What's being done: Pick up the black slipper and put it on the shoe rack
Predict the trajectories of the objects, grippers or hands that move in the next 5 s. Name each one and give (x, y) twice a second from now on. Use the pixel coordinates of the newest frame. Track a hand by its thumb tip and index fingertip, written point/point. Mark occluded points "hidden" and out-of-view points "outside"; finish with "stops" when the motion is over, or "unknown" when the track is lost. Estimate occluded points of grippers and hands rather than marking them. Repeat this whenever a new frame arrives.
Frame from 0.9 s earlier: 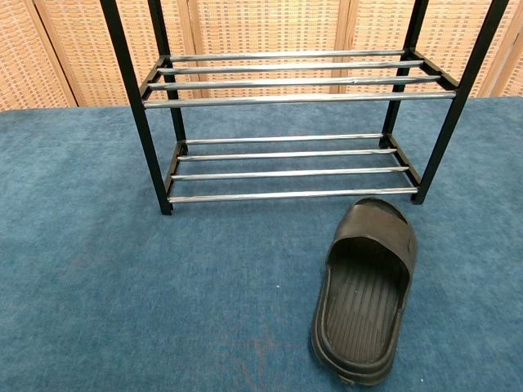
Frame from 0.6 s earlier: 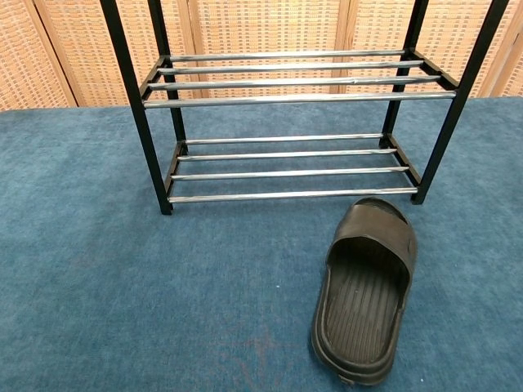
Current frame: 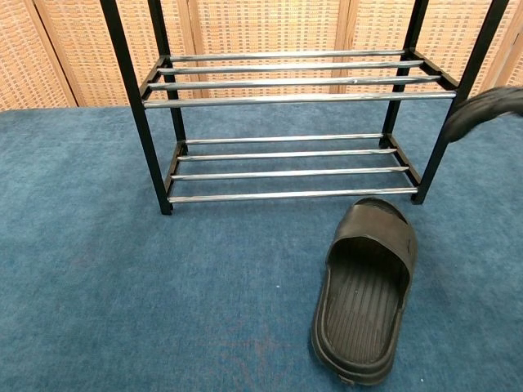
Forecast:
black slipper: (365, 289) (365, 289) (365, 289) (416, 282) (441, 279) (441, 279) (441, 279) (442, 279) (445, 279) (452, 272) (454, 231)
five-fingered robot hand: (521, 151)/(449, 140) (373, 194)/(319, 206) (340, 218)/(306, 234) (415, 210)/(391, 230) (478, 219)/(438, 219) (474, 290)/(379, 207) (430, 329)/(351, 239) (430, 324)/(362, 241) (433, 325)/(364, 250) (451, 326)/(367, 255) (490, 286)/(367, 233)

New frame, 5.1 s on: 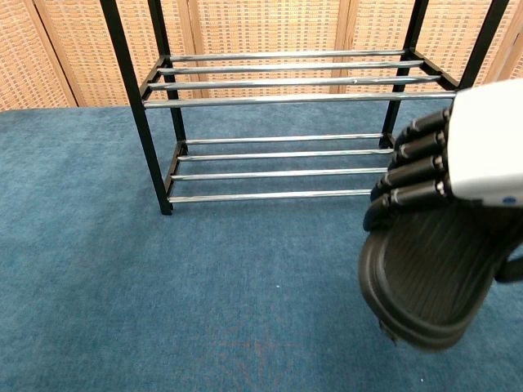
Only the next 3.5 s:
black slipper: (454, 222) (417, 147) (355, 105) (325, 75) (326, 61) (331, 53) stops
five-fingered robot hand: (498, 276)/(367, 228) (462, 194)/(334, 167) (397, 140)/(286, 131) (363, 104)/(264, 102) (361, 86)/(269, 84) (368, 73)/(280, 73) (375, 70)/(282, 68) (391, 84)/(284, 66)

